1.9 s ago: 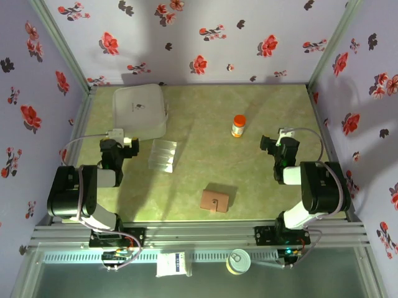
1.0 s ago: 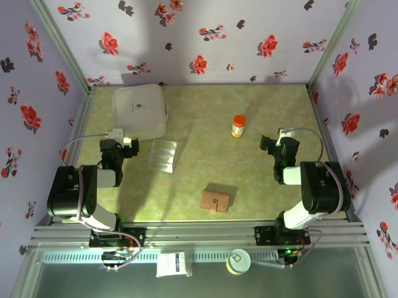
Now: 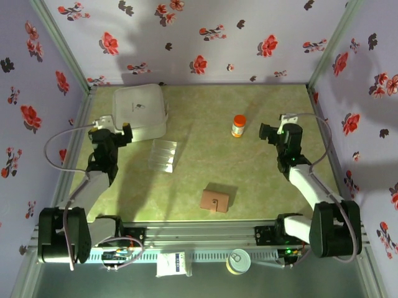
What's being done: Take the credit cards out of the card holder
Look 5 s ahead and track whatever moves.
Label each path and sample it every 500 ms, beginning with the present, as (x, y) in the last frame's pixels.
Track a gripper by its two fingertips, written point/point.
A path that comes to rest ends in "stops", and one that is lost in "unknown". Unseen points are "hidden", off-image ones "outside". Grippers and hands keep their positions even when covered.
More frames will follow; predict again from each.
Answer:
clear acrylic card stand: (162, 155) (162, 155) (162, 155) (163, 155) (164, 154) (173, 149) (185, 141) (193, 134) (201, 134) stops
robot's left gripper: (100, 129)/(124, 125) (125, 134)/(140, 130) (145, 148)/(152, 147) (148, 152)/(153, 152) (152, 152)/(152, 152) (159, 147)/(159, 147) (174, 140)/(174, 140) (181, 131)/(181, 131) (192, 132)/(192, 132) (191, 132)/(193, 132) (188, 125)/(192, 125)
robot's right gripper: (267, 125)/(289, 128) (242, 130)/(261, 133) (216, 146)/(234, 146) (218, 145)/(236, 145) (220, 145)/(238, 145) (221, 143)/(240, 144) (222, 143)/(241, 143) (223, 144)/(242, 143) (223, 144)/(242, 144) (224, 145)/(243, 145) (218, 157)/(236, 155)

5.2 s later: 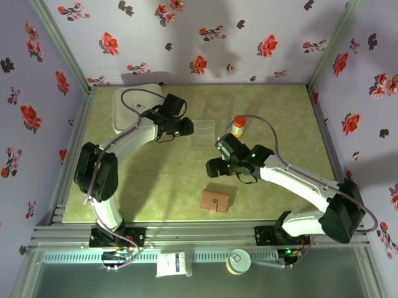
brown leather card holder: (215, 201) (215, 201) hidden hidden (213, 200) (212, 200) (211, 201) (211, 201) (211, 201) (209, 197) (203, 189)
robot's left gripper: (186, 130)/(191, 129) (183, 146)/(190, 145) (183, 149)/(190, 147) (185, 149)/(192, 148) (184, 151)/(191, 150) (181, 153)/(189, 152) (181, 154)/(189, 153) (181, 155)/(189, 153) (180, 155)/(189, 154) (180, 155)/(189, 154) (173, 158)/(182, 156)
robot's right gripper: (211, 169)/(230, 166) (196, 207)/(214, 202) (194, 222)/(214, 217) (204, 212)/(226, 211) (205, 194)/(226, 197) (197, 185)/(218, 188) (203, 189)/(224, 190) (201, 192)/(223, 193) (200, 196)/(222, 195) (202, 199)/(221, 196) (195, 186)/(213, 185)

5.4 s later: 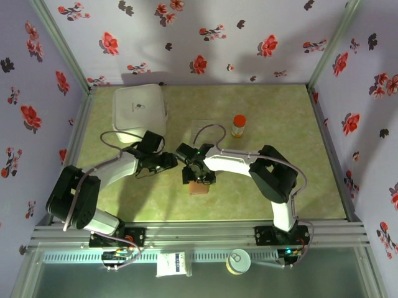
robot's left gripper: (167, 167)/(175, 164) (171, 165)/(178, 163) (181, 167)/(182, 166) (185, 168)/(185, 167) (189, 173)/(189, 172) (191, 176)/(192, 176) (191, 176)/(191, 176) (191, 177)/(191, 176) (190, 177)/(191, 176) (187, 171)/(188, 170) (177, 169)/(179, 168)
robot's right gripper: (190, 181)/(207, 180) (189, 178)/(207, 177) (194, 177)/(204, 176) (195, 180)/(203, 180) (197, 181)/(202, 180) (198, 181)/(201, 180) (203, 177)/(207, 177) (206, 178)/(211, 178) (209, 180)/(211, 180) (213, 176)/(214, 176) (213, 172)/(215, 172)

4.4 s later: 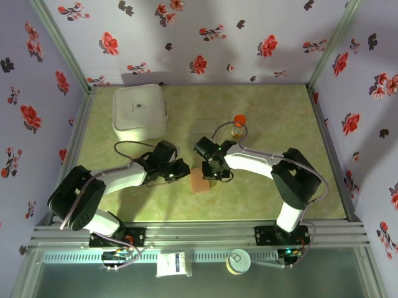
brown leather card holder: (200, 180) (204, 179) (202, 175) (200, 174) (199, 173) (200, 172) (203, 171) (204, 171) (203, 172) (199, 171) (199, 171)
robot's left gripper: (188, 173)/(190, 172) (179, 169)/(180, 168) (173, 169)/(174, 168) (173, 170)/(174, 169) (173, 170)/(174, 169) (176, 173)/(178, 172) (184, 171)/(184, 171) (186, 173)/(187, 173) (185, 172)/(185, 172) (183, 173)/(184, 173) (181, 174)/(181, 174)
robot's right gripper: (212, 177)/(213, 177) (214, 173)/(216, 173) (206, 166)/(208, 166) (197, 164)/(199, 164) (198, 160)/(200, 160) (204, 162)/(205, 162) (222, 166)/(224, 167) (225, 171)/(227, 172) (225, 175)/(227, 175) (220, 173)/(222, 173) (222, 171)/(224, 171)

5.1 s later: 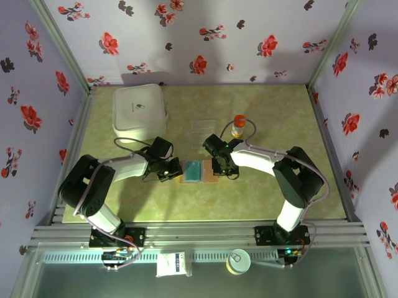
robot's left gripper: (181, 174)/(181, 174) (182, 174)/(182, 174) (179, 176)/(180, 175) (179, 167)/(181, 166) (180, 171)/(181, 171) (181, 172)/(181, 171) (181, 171)/(181, 171) (180, 171)/(181, 170) (181, 164)/(182, 164) (186, 169)/(187, 168) (186, 169)/(187, 169)
robot's right gripper: (223, 171)/(225, 171) (225, 172)/(229, 171) (228, 169)/(239, 168) (218, 161)/(231, 161) (195, 165)/(207, 165) (203, 170)/(223, 168) (205, 173)/(225, 171) (205, 172)/(224, 171) (199, 163)/(217, 164) (192, 165)/(200, 166) (193, 169)/(198, 170)

